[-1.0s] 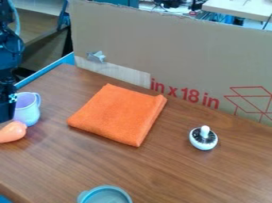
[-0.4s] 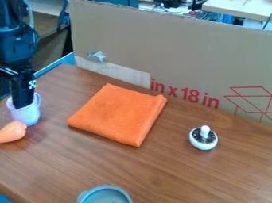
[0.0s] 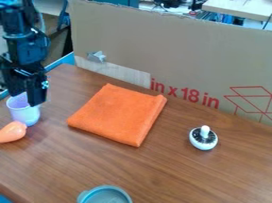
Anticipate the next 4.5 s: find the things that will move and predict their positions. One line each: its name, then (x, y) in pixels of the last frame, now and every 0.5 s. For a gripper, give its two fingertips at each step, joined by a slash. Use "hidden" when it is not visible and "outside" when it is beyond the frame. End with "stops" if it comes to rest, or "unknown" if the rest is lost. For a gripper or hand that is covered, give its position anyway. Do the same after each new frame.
purple plastic cup: (24, 109) (24, 109) (24, 109) (29, 106) (55, 91) (114, 119) (157, 163) (161, 170) (161, 172) (160, 173)
black robot gripper: (16, 94)/(37, 104) (21, 99)/(41, 108) (24, 105)/(41, 114) (31, 106)/(41, 114) (56, 90)/(63, 97) (114, 118)/(119, 127) (159, 165)/(164, 175) (139, 159)/(148, 171) (96, 136)/(114, 151) (54, 113)/(79, 131)

